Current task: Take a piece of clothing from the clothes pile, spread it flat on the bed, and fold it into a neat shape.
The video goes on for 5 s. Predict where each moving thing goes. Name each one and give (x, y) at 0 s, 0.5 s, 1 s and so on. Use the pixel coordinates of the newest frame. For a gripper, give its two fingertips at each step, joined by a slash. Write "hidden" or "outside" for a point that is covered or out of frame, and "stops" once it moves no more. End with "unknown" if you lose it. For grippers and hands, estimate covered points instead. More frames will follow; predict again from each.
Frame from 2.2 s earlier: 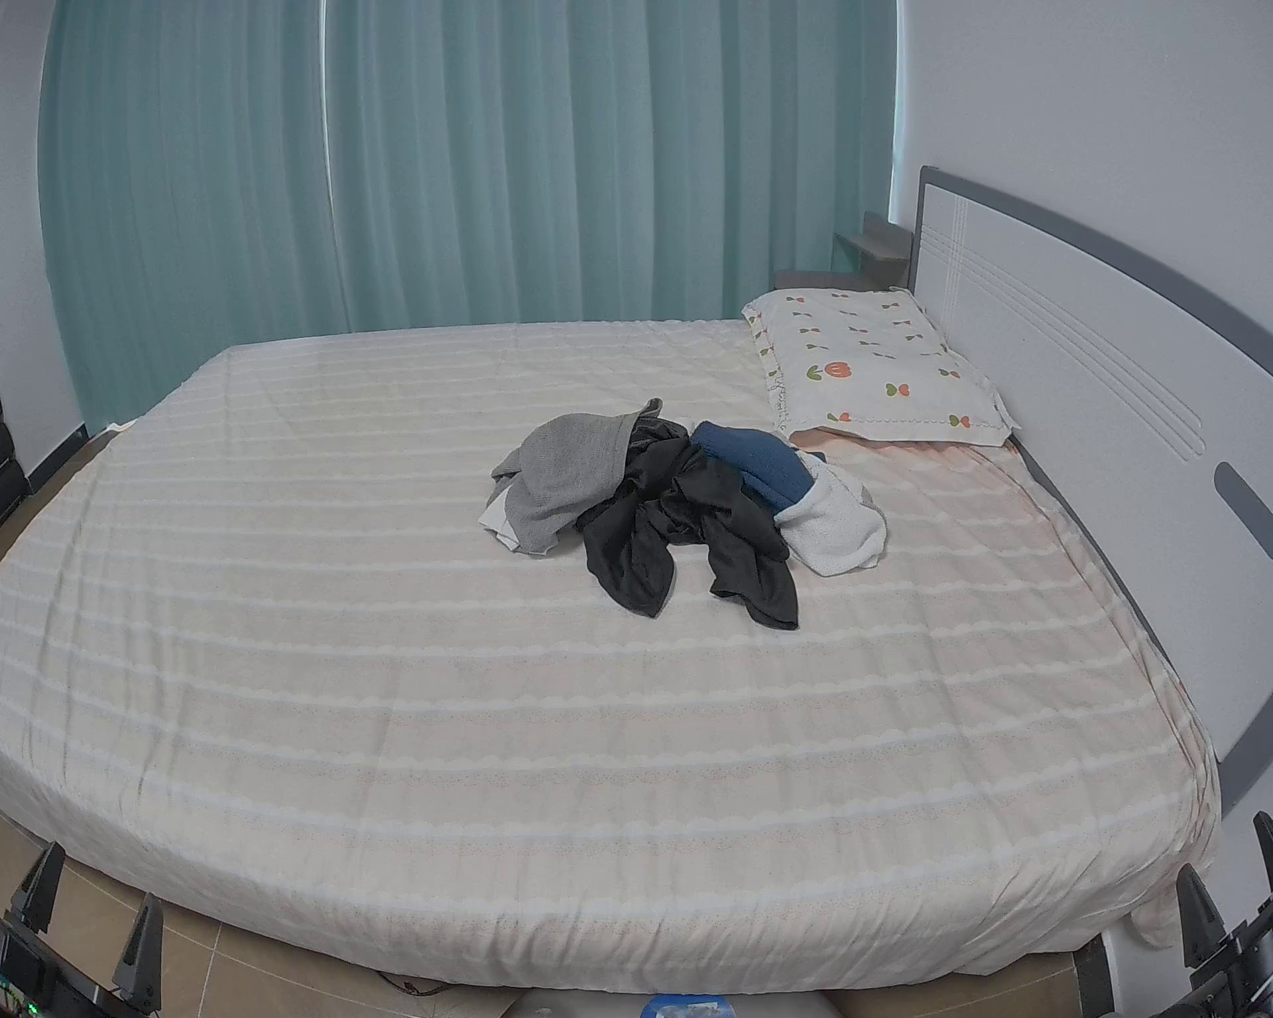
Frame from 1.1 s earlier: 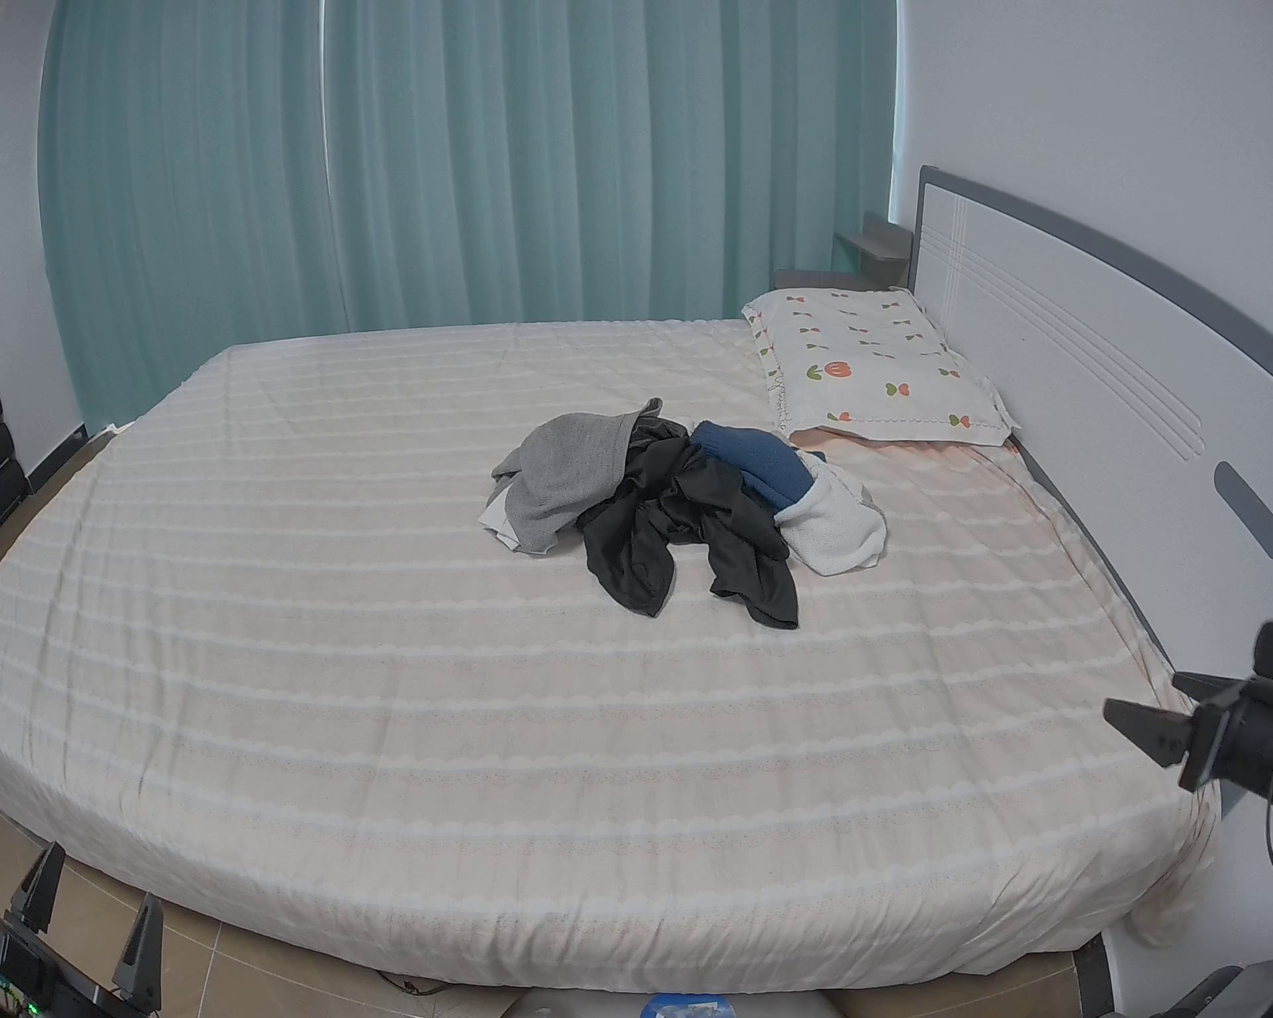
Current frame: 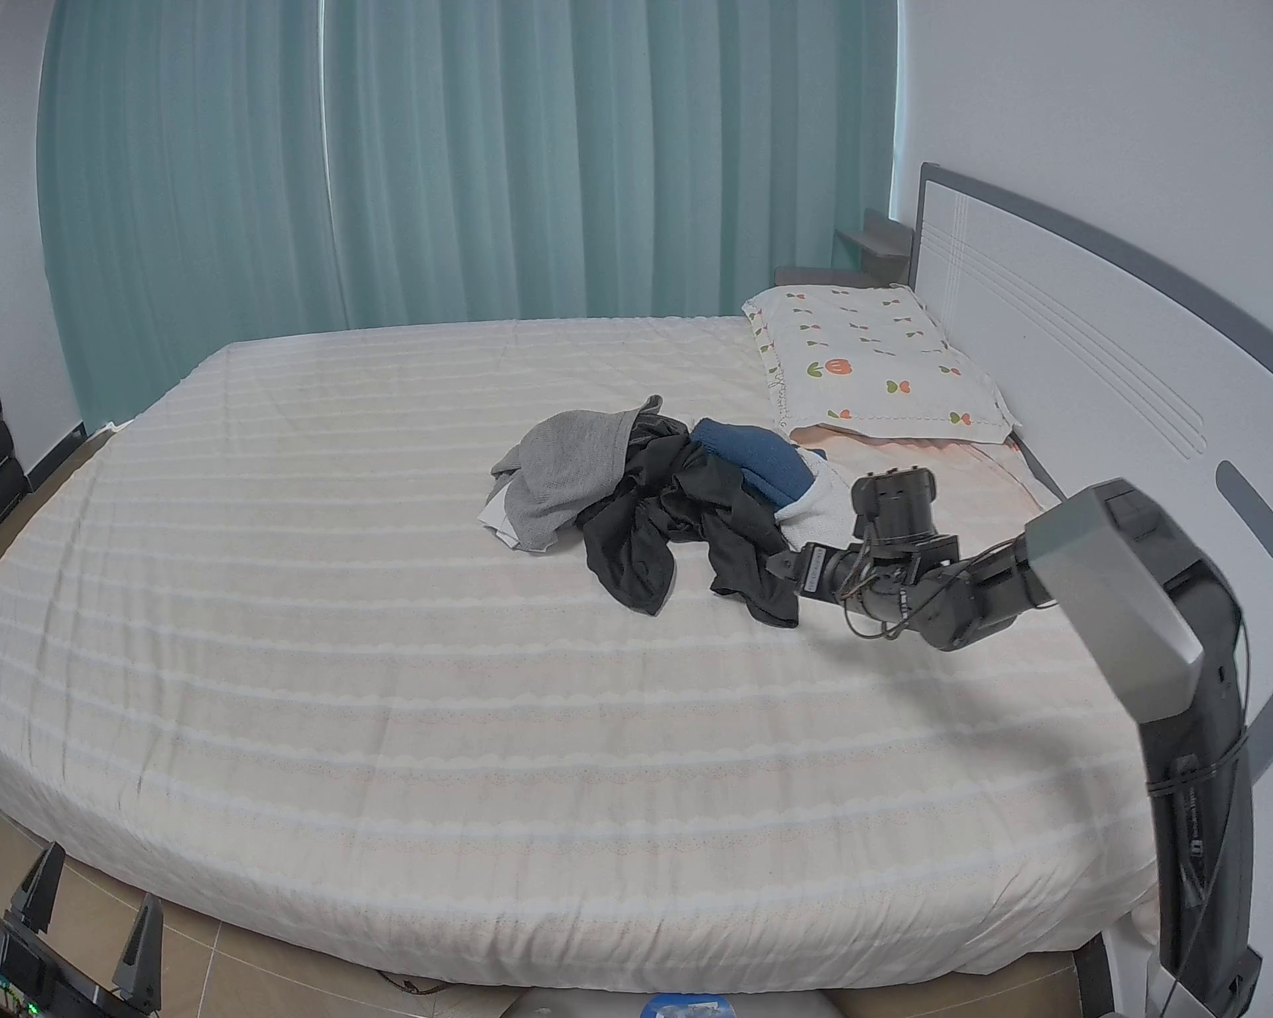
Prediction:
black T-shirt: (688, 521) (688, 521) (688, 521) (691, 523) (709, 552) (725, 579) (726, 581) (727, 575) (729, 569) (748, 571) (774, 550)
robot's left gripper: (62, 848)/(153, 898) (62, 847)/(153, 898) (62, 848)/(153, 898) (62, 848)/(153, 898) (62, 847)/(153, 898) (62, 847)/(153, 898) (62, 848)/(153, 898) (62, 847)/(153, 898) (62, 847)/(153, 898) (39, 823)/(122, 876) (61, 712)/(137, 765)
robot's right gripper: (766, 558)/(840, 579) (731, 607)/(799, 631) (774, 602)/(778, 604) (787, 617)/(790, 619) (814, 702)/(818, 704) (826, 754)/(866, 762) (792, 696)/(863, 723) (814, 718)/(818, 720) (824, 671)/(828, 674) (852, 491)/(856, 495) (868, 393)/(870, 397)

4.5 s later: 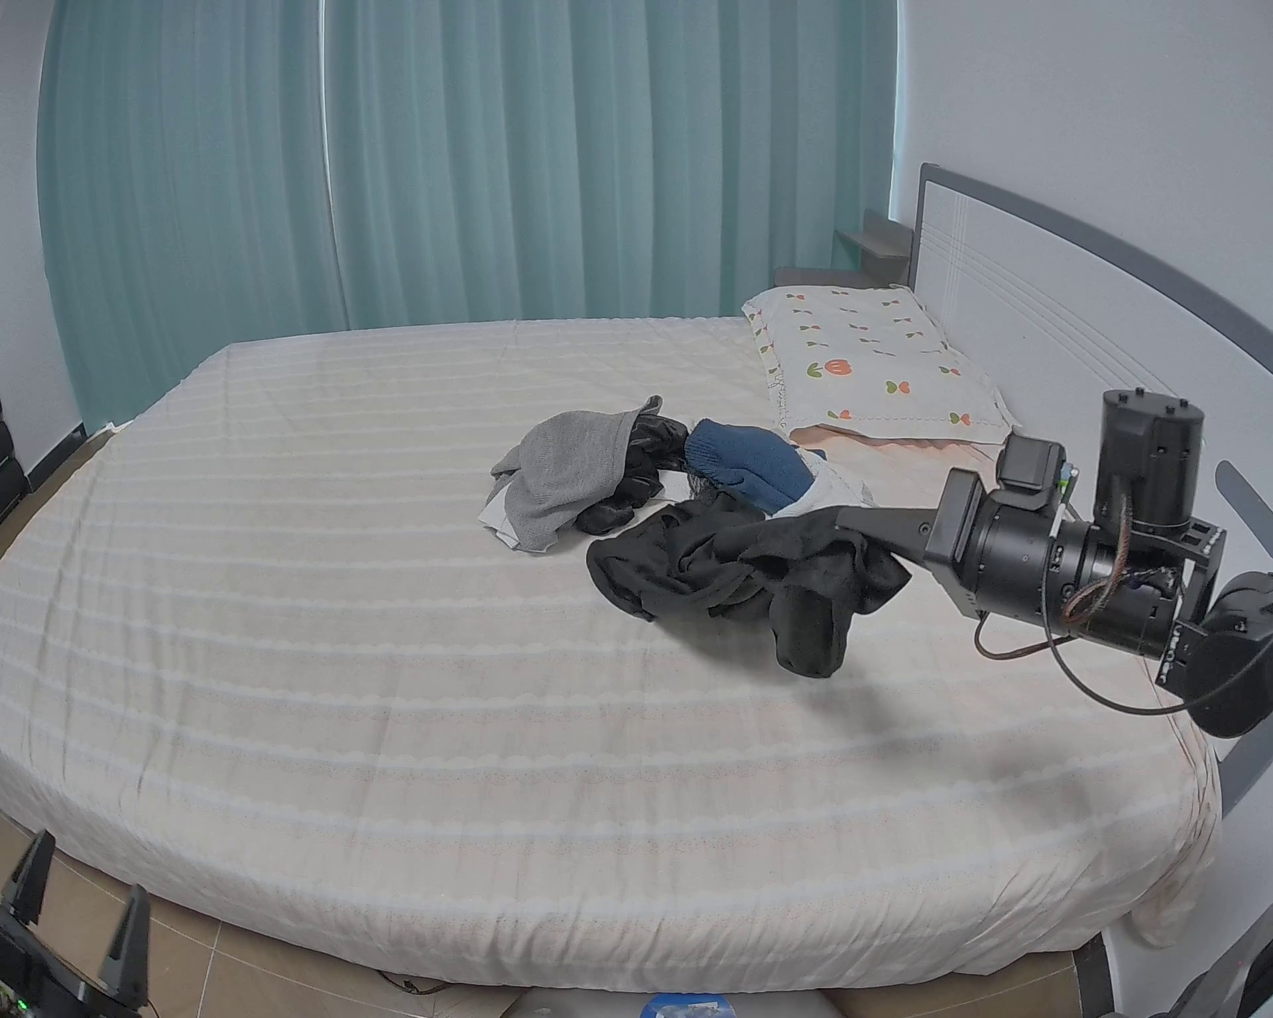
black T-shirt: (748, 571) (774, 550) (800, 529) (786, 519) (772, 509) (778, 502) (777, 523) (762, 583) (728, 578) (712, 610) (712, 680)
robot's left gripper: (39, 823)/(122, 876) (61, 712)/(137, 765) (283, 672)/(377, 717) (546, 714)/(662, 733) (608, 736)/(714, 728) (607, 730)/(699, 706) (627, 720)/(634, 718) (561, 665)/(568, 663) (462, 496)/(468, 491) (474, 587)/(478, 582) (489, 657)/(494, 653)
robot's right gripper: (852, 491)/(856, 495) (868, 393)/(870, 397) (862, 270)/(864, 276) (829, 233)/(832, 240) (808, 226)/(812, 233) (832, 174)/(835, 182) (860, 203)/(862, 210) (858, 304)/(862, 310) (885, 230)/(888, 235) (863, 484)/(866, 488) (846, 537)/(849, 541)

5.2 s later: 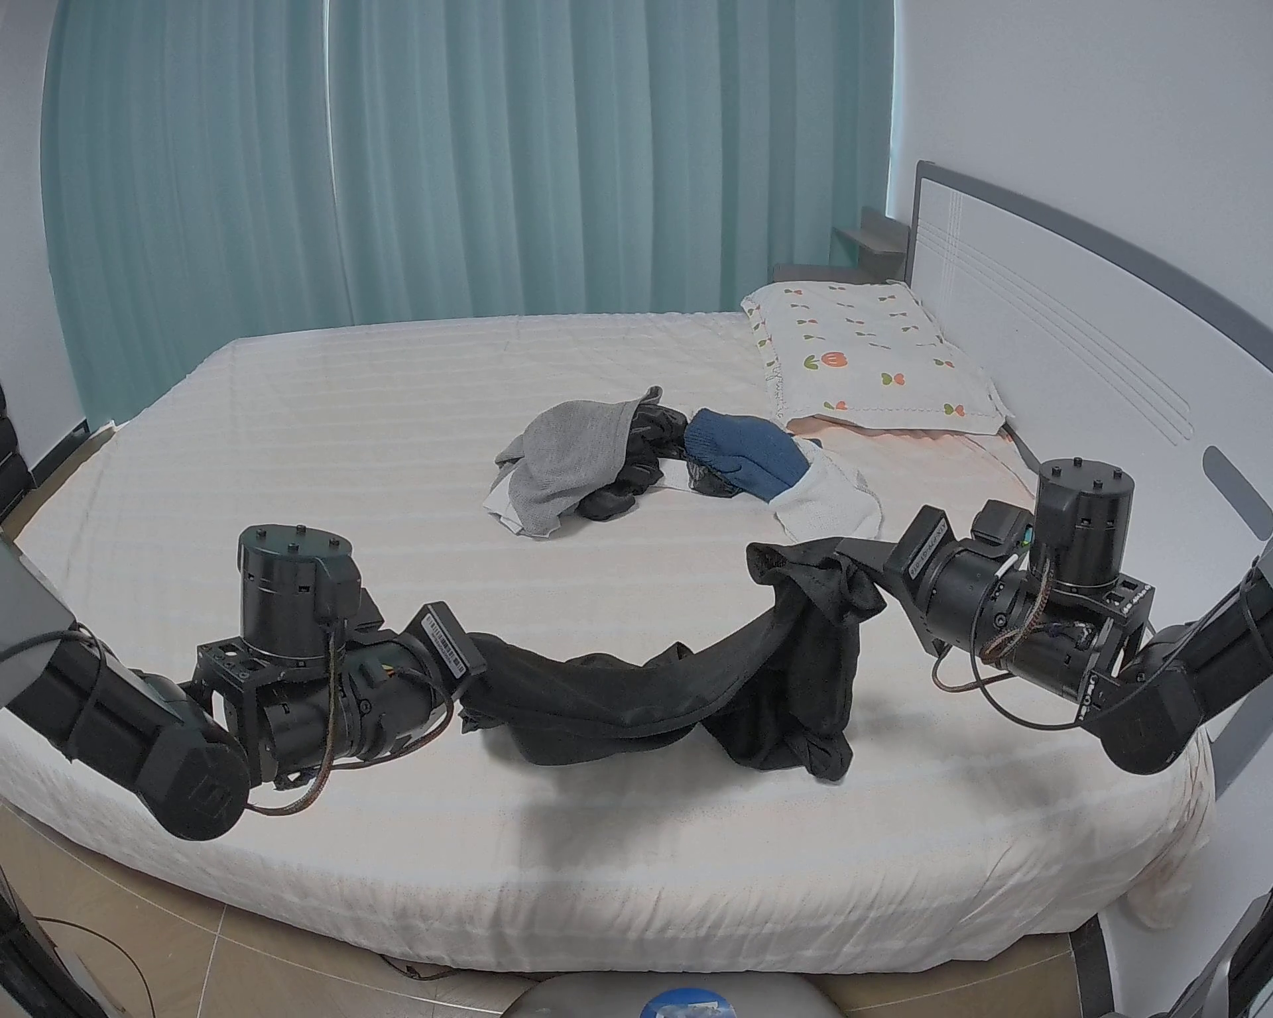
black T-shirt: (712, 676) (712, 672) (732, 667) (752, 668) (759, 670) (752, 675) (748, 684) (756, 702) (760, 692) (726, 571) (755, 566)
robot's left gripper: (495, 658)/(499, 653) (491, 643)/(496, 638) (472, 616)/(476, 610) (467, 609)/(471, 604) (463, 606)/(467, 600) (447, 589)/(450, 583) (437, 585)/(441, 579) (433, 612)/(436, 607) (410, 643)/(414, 637) (350, 526)/(353, 518) (410, 433)/(414, 425)
robot's right gripper: (847, 537)/(849, 542) (844, 530)/(847, 535) (854, 506)/(857, 511) (859, 489)/(861, 495) (862, 479)/(864, 483) (854, 482)/(857, 487) (868, 488)/(870, 492) (915, 529)/(918, 534) (993, 523)/(995, 528) (1174, 223)/(1174, 231) (1053, 114)/(1055, 122)

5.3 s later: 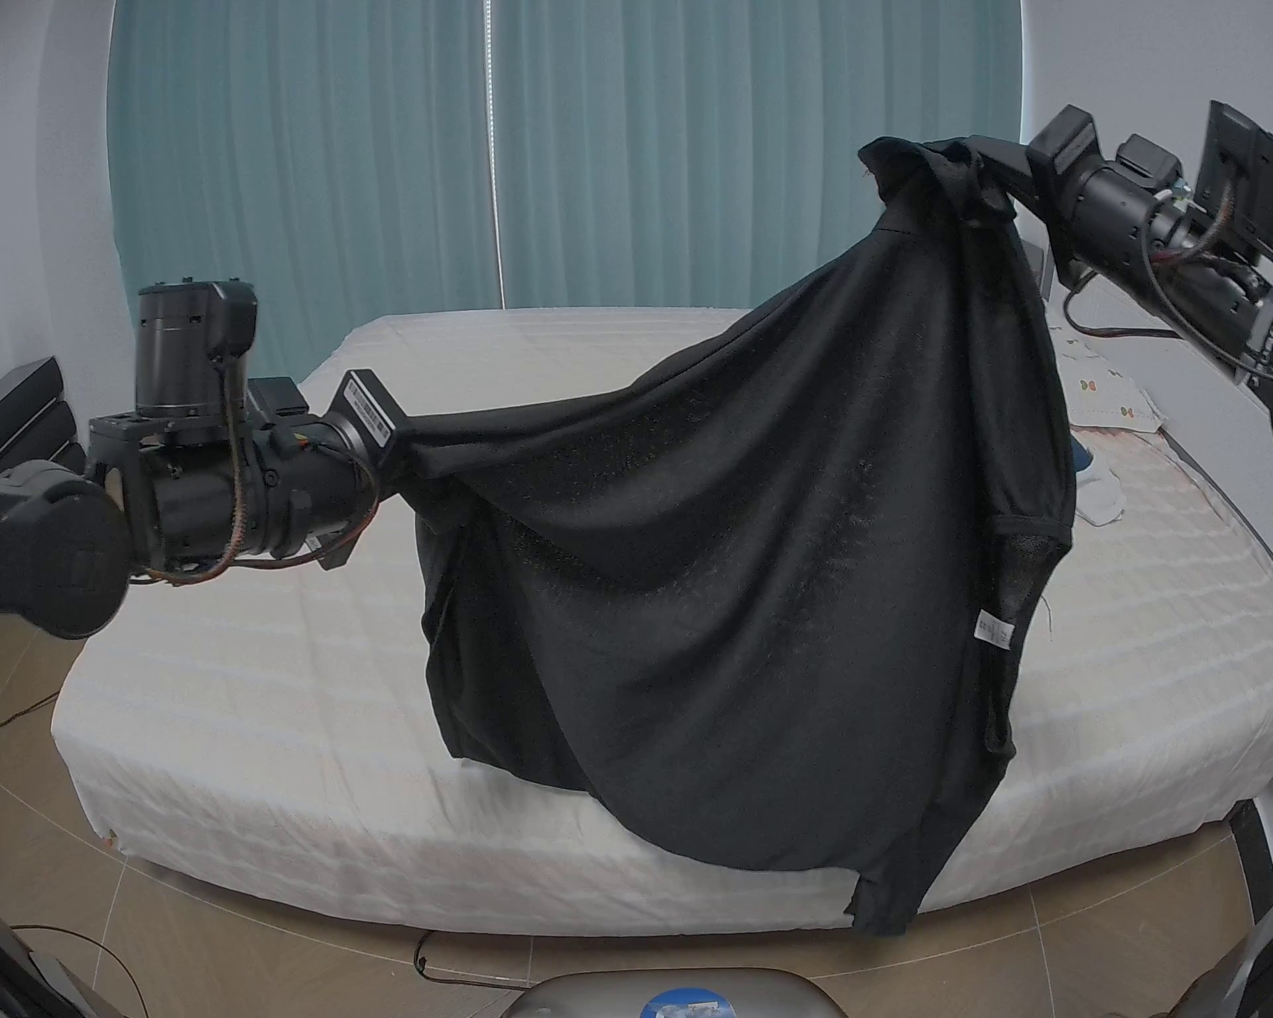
black T-shirt: (772, 563) (751, 620) (729, 678) (708, 736) (708, 736) (706, 736) (706, 738) (719, 733) (732, 728) (740, 727) (738, 719)
robot's left gripper: (448, 467)/(452, 460) (494, 526)/(499, 521) (532, 576)/(536, 571) (498, 645)/(552, 580) (446, 647)/(494, 581) (427, 643)/(465, 568) (426, 670)/(466, 592) (427, 672)/(466, 593) (433, 682)/(474, 604) (437, 689)/(481, 611) (437, 708)/(487, 630)
robot's right gripper: (966, 140)/(969, 146) (893, 245)/(896, 250) (851, 375)/(854, 379) (809, 510)/(869, 552) (834, 545)/(894, 587) (783, 618)/(850, 661) (773, 620)/(831, 662) (847, 605)/(851, 608) (917, 512)/(921, 515) (892, 522)/(946, 565) (902, 580)/(958, 625)

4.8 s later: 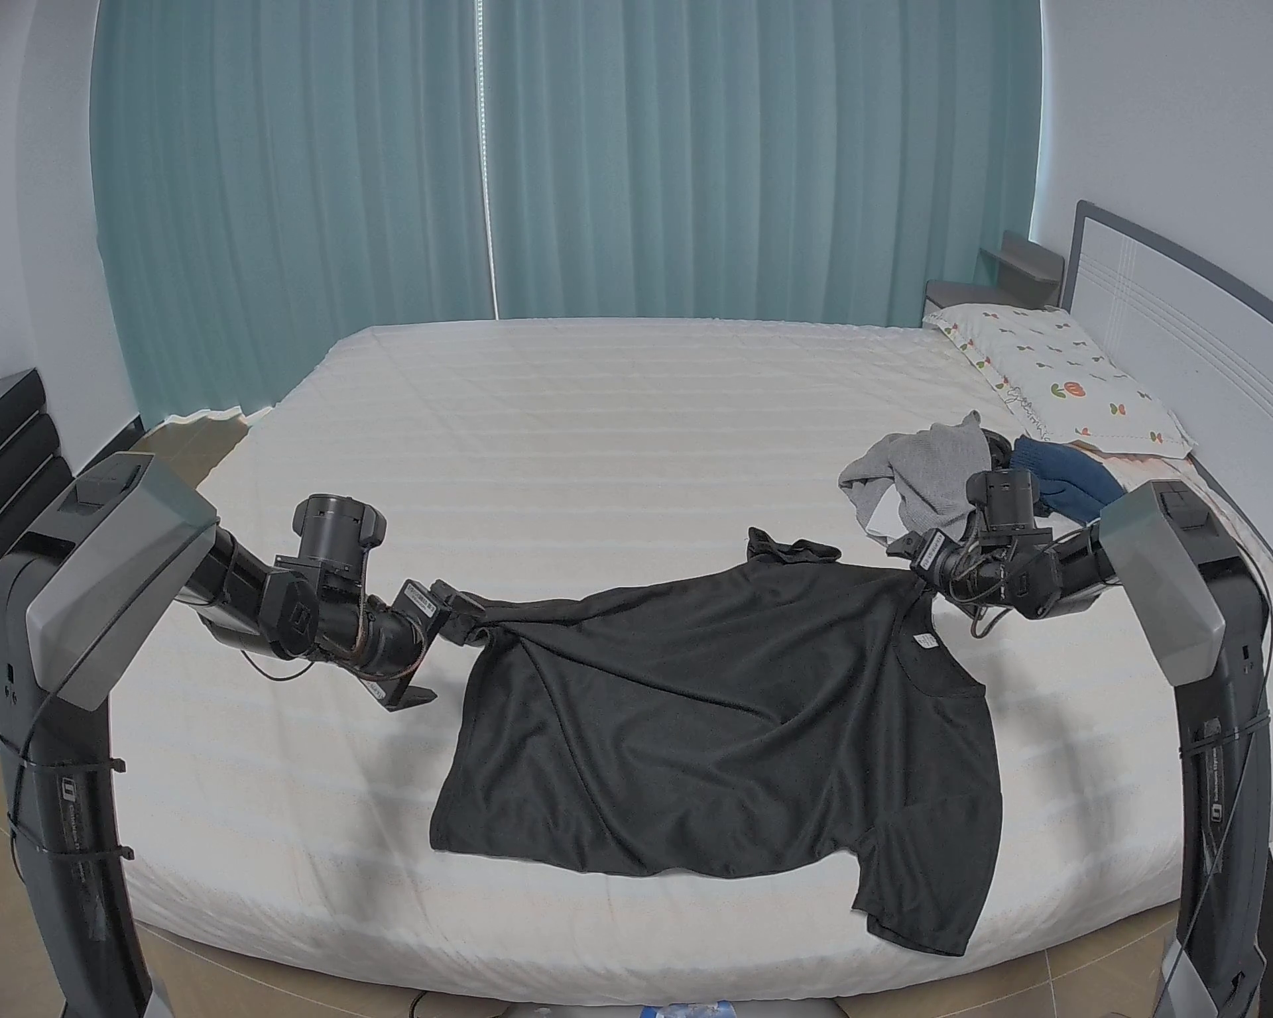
black T-shirt: (740, 730) (736, 702) (734, 679) (734, 674) (732, 674) (730, 674) (729, 684) (723, 699) (716, 711) (713, 723) (712, 739)
robot's left gripper: (435, 697)/(482, 619) (441, 734)/(494, 657) (439, 779)/(515, 728) (471, 768)/(489, 756) (448, 762)/(453, 759) (445, 759)/(450, 755) (424, 780)/(429, 778) (385, 830)/(391, 829) (350, 834)/(440, 811) (365, 791)/(450, 752) (368, 785)/(451, 742)
robot's right gripper: (896, 552)/(951, 597) (921, 639)/(978, 685) (932, 682)/(985, 737) (938, 711)/(993, 759) (932, 771)/(992, 806) (924, 775)/(972, 803) (969, 803)/(972, 804) (1002, 835)/(1006, 835) (972, 810)/(1031, 824) (971, 741)/(1030, 775) (971, 730)/(1030, 764)

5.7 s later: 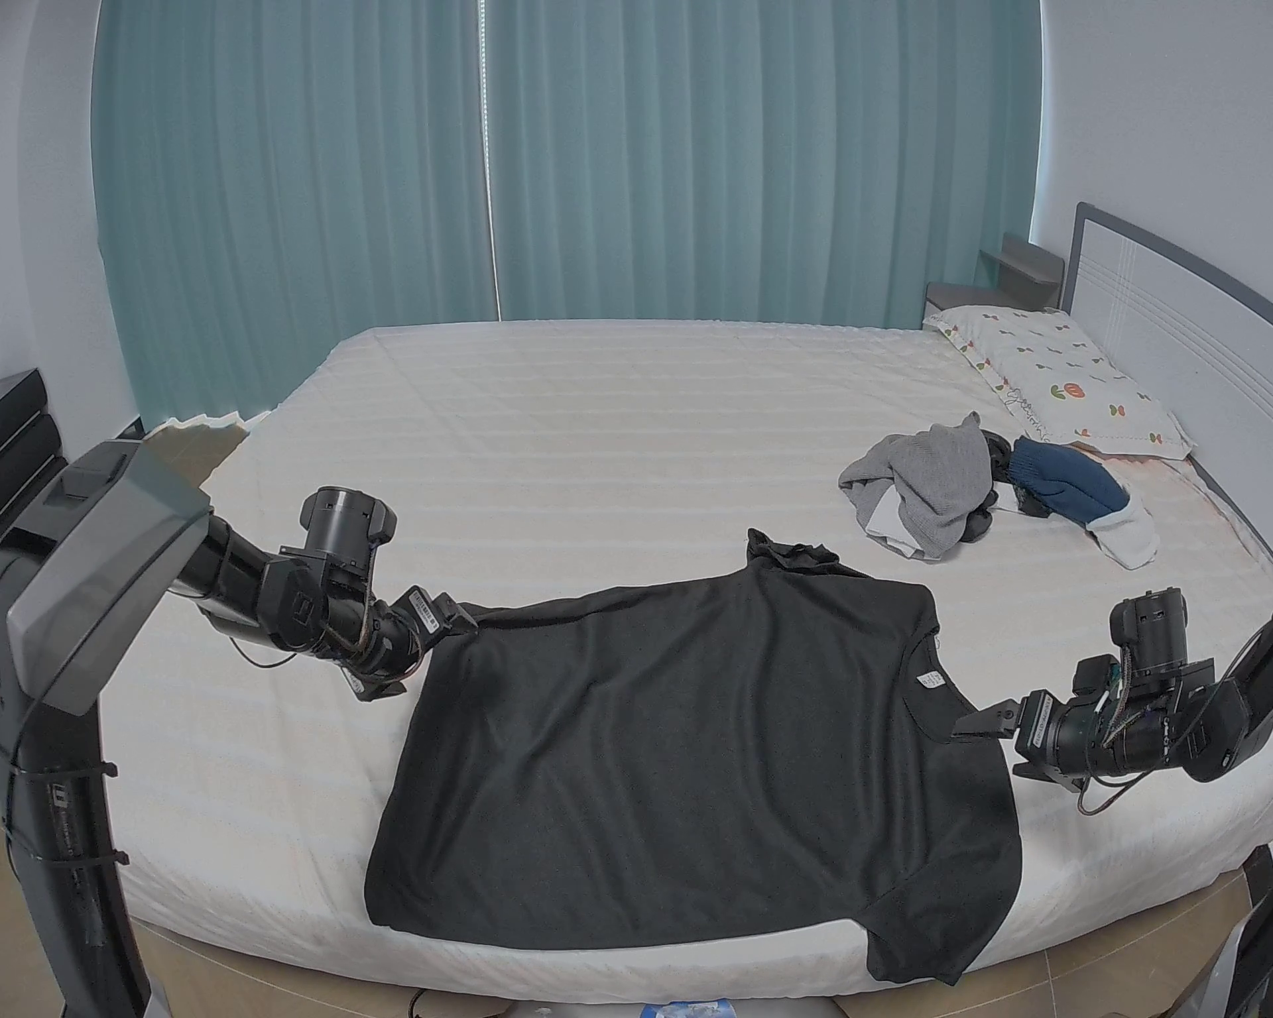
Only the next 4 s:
black T-shirt: (710, 761) (710, 761) (709, 760) (704, 754) (704, 761) (703, 784) stops
robot's left gripper: (406, 678)/(472, 621) (422, 631)/(474, 583) (428, 582)/(431, 578) (406, 596)/(438, 547) (393, 619)/(435, 552) (388, 671)/(433, 598) (390, 686)/(433, 613) stops
robot's right gripper: (959, 720)/(1017, 760) (946, 728)/(1005, 767) (941, 728)/(1000, 767) (939, 692)/(991, 743) (936, 671)/(985, 725) (890, 597)/(941, 652) (820, 559)/(877, 609) (818, 546)/(875, 591) (883, 542)/(938, 582)

